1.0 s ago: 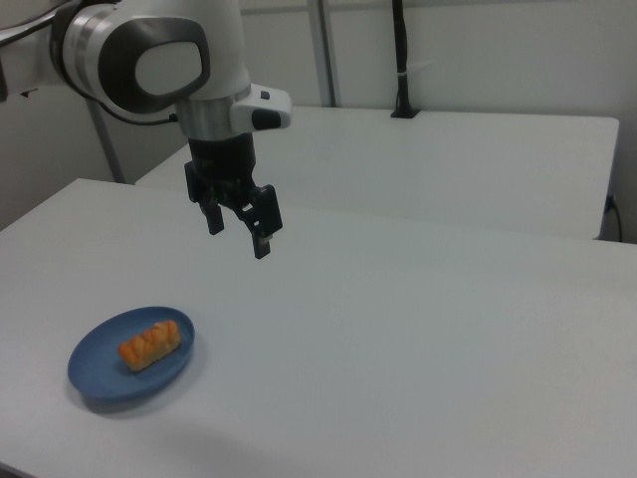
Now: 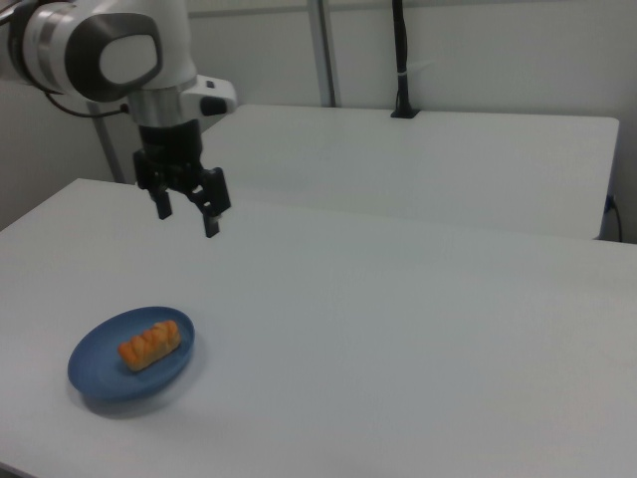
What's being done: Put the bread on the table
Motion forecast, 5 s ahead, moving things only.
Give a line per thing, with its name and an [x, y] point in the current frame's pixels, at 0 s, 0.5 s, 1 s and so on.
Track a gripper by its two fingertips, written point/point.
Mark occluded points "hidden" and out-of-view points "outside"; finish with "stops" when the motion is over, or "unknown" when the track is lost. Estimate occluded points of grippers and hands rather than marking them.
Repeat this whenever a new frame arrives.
golden bread roll: [149, 346] [149, 346] [149, 346] [149, 346] [139, 320] [128, 293] [163, 274] [242, 264] [302, 287] [343, 337] [383, 387]
gripper: [213, 234]/[170, 218] [180, 280]/[140, 265] [176, 315]/[143, 299] [166, 343]/[137, 328] [158, 352]/[143, 343] [138, 311]/[133, 308] [138, 265]/[134, 263] [224, 247]/[218, 245] [340, 297]/[334, 295] [388, 360]/[382, 358] [398, 398]/[391, 397]

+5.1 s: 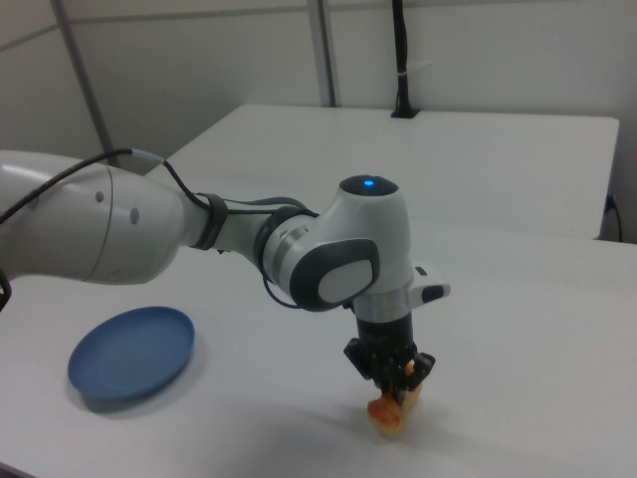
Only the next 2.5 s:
golden bread roll: [395, 401] [406, 395] [397, 390] [370, 389] [375, 392] [380, 394]
gripper: [400, 403]/[392, 401] [420, 404]/[370, 389] [423, 391]/[370, 376] [404, 357]/[351, 341] [312, 268]/[265, 253] [243, 237]/[197, 225]

